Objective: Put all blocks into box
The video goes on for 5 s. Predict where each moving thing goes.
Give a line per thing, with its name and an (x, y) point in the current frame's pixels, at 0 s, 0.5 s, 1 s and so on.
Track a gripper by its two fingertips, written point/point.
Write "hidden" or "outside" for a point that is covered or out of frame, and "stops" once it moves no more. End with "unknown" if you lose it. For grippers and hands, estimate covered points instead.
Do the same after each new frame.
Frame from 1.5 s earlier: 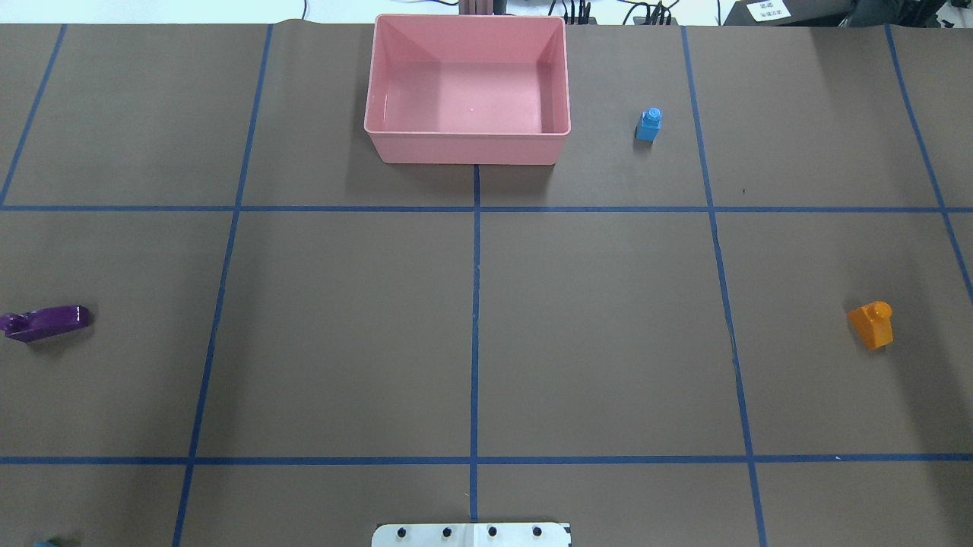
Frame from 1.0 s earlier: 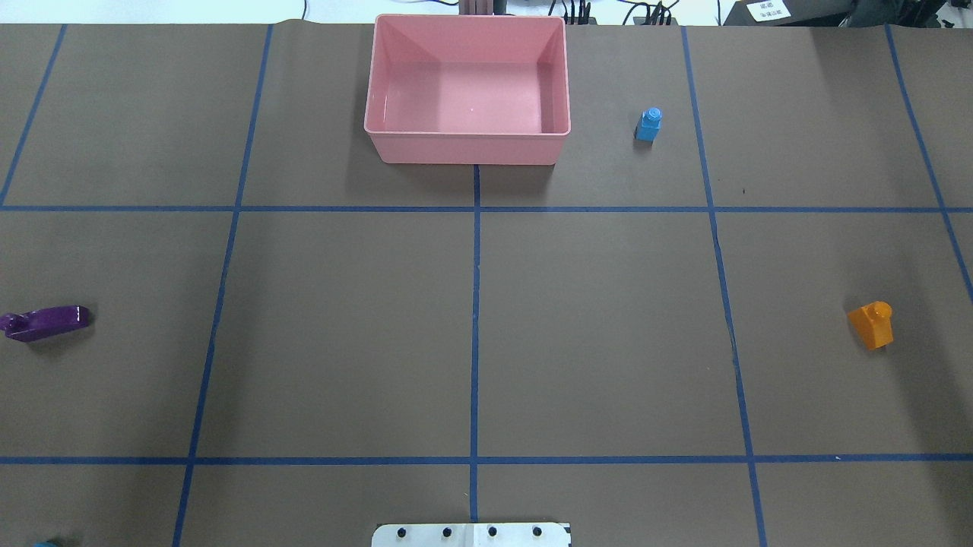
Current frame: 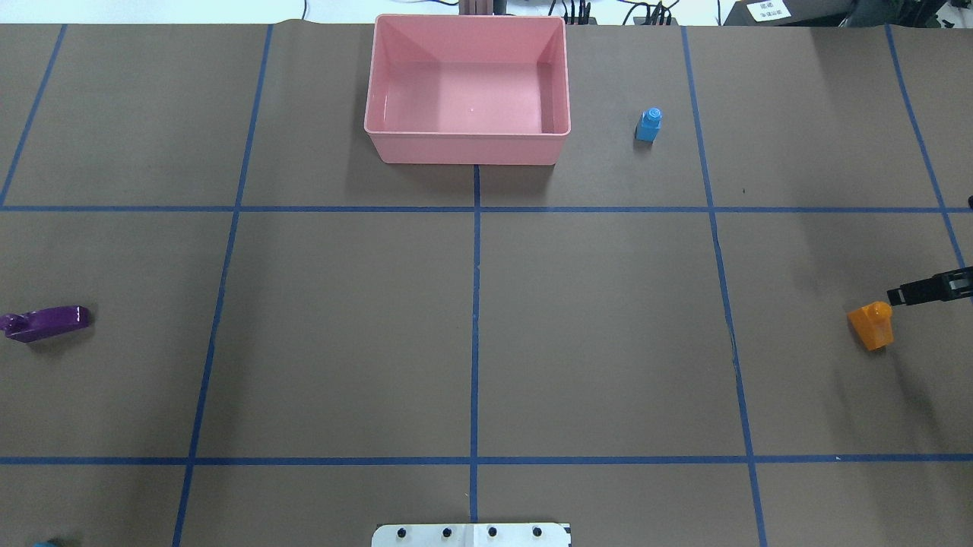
orange block: (871, 324) (871, 324) (871, 324) (870, 324) (864, 318) (808, 265) (691, 176) (566, 98) (517, 59) hidden hidden
robot's right gripper: (895, 298)/(947, 287) (862, 319)/(913, 308) (859, 328)/(907, 317) (858, 333)/(896, 323) (862, 328)/(880, 324) (814, 276)/(832, 274) (682, 173)/(700, 180) (542, 89)/(563, 98) (510, 67)/(531, 71) (514, 91)/(533, 93) (496, 87)/(542, 91)

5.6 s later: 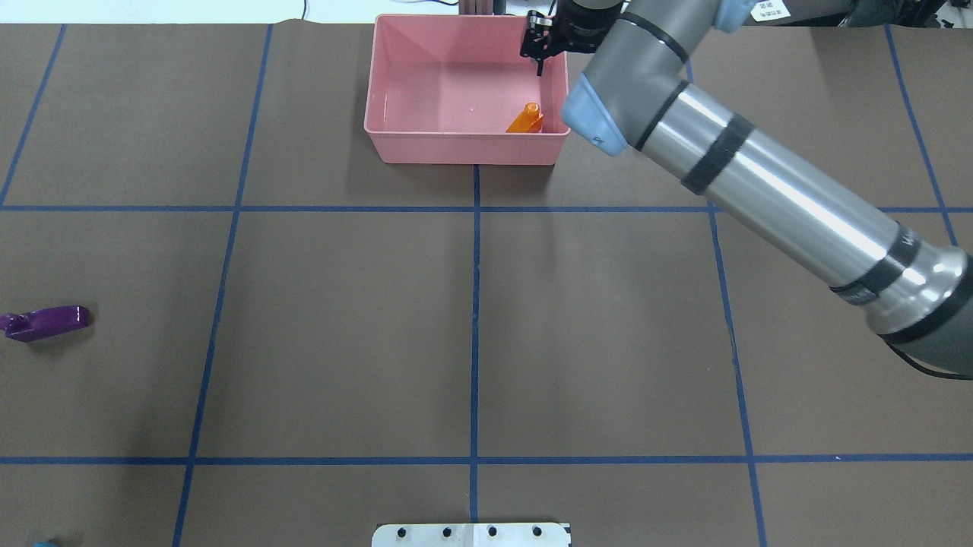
purple block: (46, 322) (46, 322) (46, 322) (47, 319) (54, 307) (98, 271) (207, 194) (316, 117) (400, 93) (447, 108) (448, 105)
robot's left gripper: outside outside (3, 297)/(19, 345) (26, 302)/(39, 345) (38, 314)/(44, 331) (63, 284)/(78, 293) (169, 194)/(187, 189) (310, 116)/(329, 109) (400, 89)/(420, 85) (405, 102)/(447, 101) (351, 113)/(409, 117)
robot's right gripper: (541, 73)/(600, 79) (668, 109)/(735, 106) (775, 149)/(846, 139) (787, 159)/(857, 149) (787, 159)/(857, 150) (787, 160)/(857, 150) (785, 160)/(854, 151) (777, 158)/(843, 149) (775, 158)/(840, 149) (747, 138)/(809, 130) (683, 112)/(738, 110)

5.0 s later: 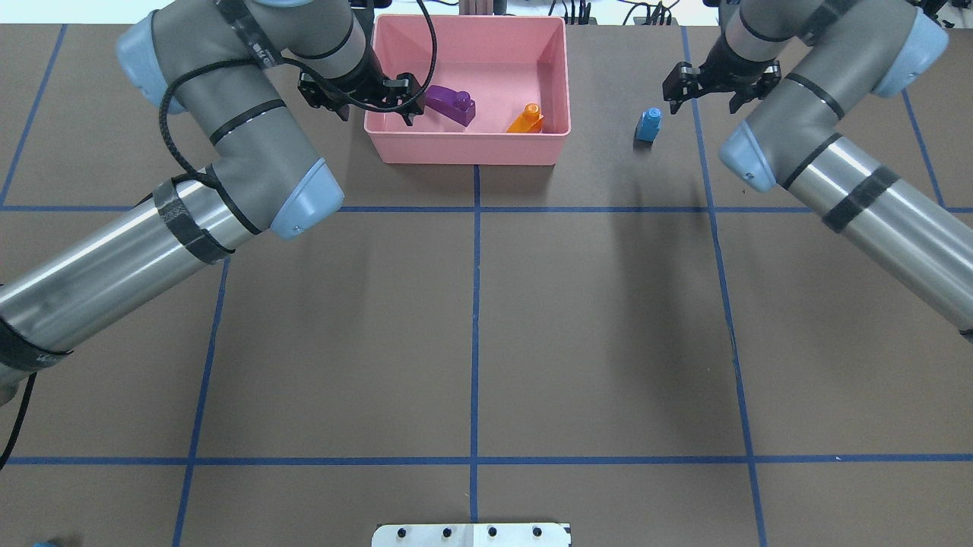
small blue block: (648, 125) (648, 125) (648, 123) (647, 100) (610, 42) (552, 18) hidden (528, 91) stops
robot's left gripper: (349, 114)/(407, 119) (343, 122)/(402, 127) (342, 123)/(401, 128) (340, 125)/(398, 130) (313, 141)/(372, 147) (310, 143)/(369, 149) (289, 156)/(348, 162) (254, 206)/(313, 214) (193, 285)/(253, 300) (122, 387)/(181, 413) (79, 459)/(131, 496)
robot's right gripper: (677, 111)/(731, 110) (634, 120)/(684, 122) (630, 134)/(668, 136) (640, 111)/(659, 113) (604, 36)/(623, 44) (535, 17)/(554, 25) (521, 37)/(557, 45) (525, 45)/(581, 54) (583, 77)/(644, 84) (661, 105)/(727, 108) (699, 112)/(766, 113)

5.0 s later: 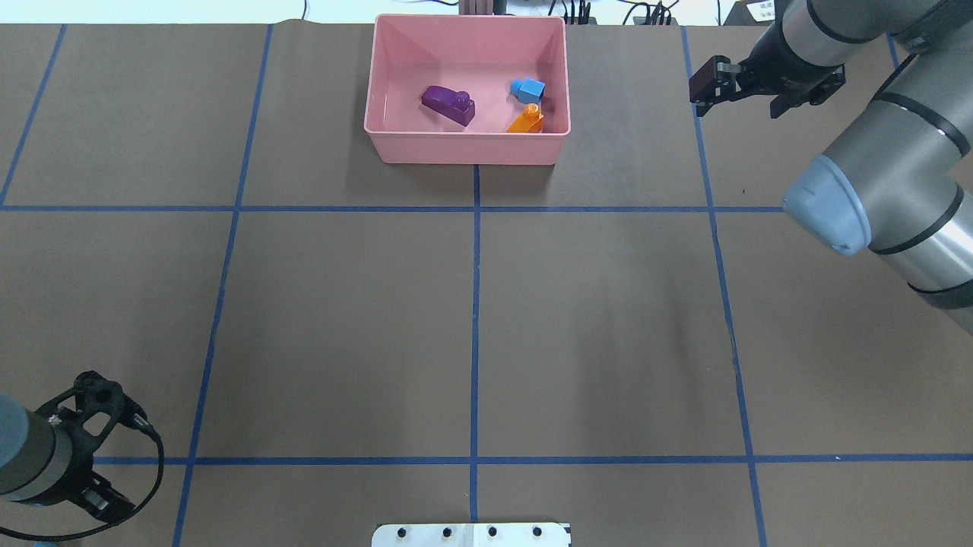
long blue block: (46, 544) (46, 544) hidden (46, 544) (46, 544) (46, 544) (54, 544) (65, 544) (144, 479) (272, 315) (376, 180)
robot's left gripper: (74, 461)/(126, 499) (25, 489)/(75, 529) (21, 541)/outside outside outside outside outside outside (138, 470)/(158, 478) (266, 303)/(289, 304) (365, 166)/(389, 163)
robot's right gripper: (699, 112)/(767, 113) (702, 113)/(770, 113) (702, 113)/(770, 113) (702, 112)/(770, 113) (699, 110)/(767, 110) (698, 109)/(766, 110) (698, 109)/(766, 110) (699, 110)/(767, 111) (730, 117)/(797, 113) (819, 140)/(887, 128) (915, 170)/outside

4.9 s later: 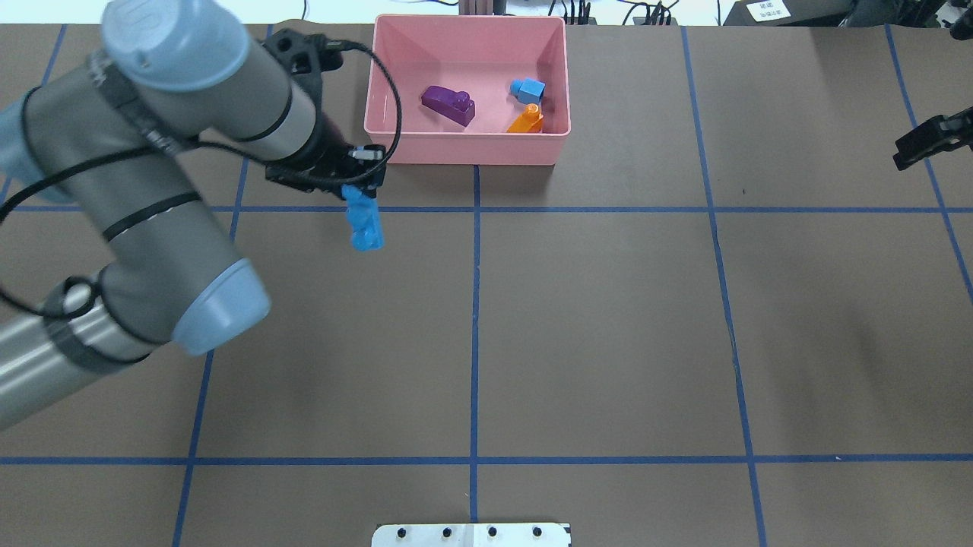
long blue block: (362, 208) (417, 80) (404, 73) (409, 110) stops
robot's left gripper: (346, 192)/(370, 190) (402, 63)/(425, 59) (386, 46)/(408, 43) (382, 74)/(441, 65) (308, 143)/(366, 142) (218, 196)/(274, 206) (199, 207)/(254, 220) (196, 209)/(251, 222) stops
robot's right gripper: (898, 163)/(966, 146) (954, 201)/outside outside outside outside outside outside outside outside outside outside

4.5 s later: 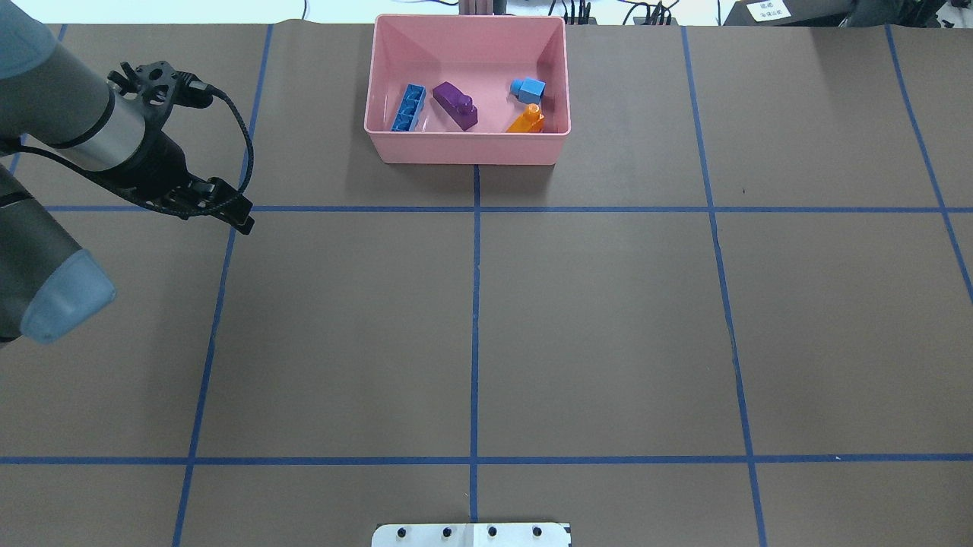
green block: hidden hidden hidden hidden hidden hidden hidden hidden (879, 120) (770, 108) (639, 94)
robot's left gripper: (193, 214)/(248, 227) (193, 214)/(249, 227) (194, 214)/(250, 227) (191, 218)/(247, 232) (183, 226)/(239, 239) (146, 244)/(202, 259) (64, 225)/(118, 249) outside/(37, 226) outside outside outside
robot's right gripper: outside outside outside outside outside outside outside outside (890, 112)/(912, 113) (761, 101)/(783, 104) (605, 80)/(628, 84)

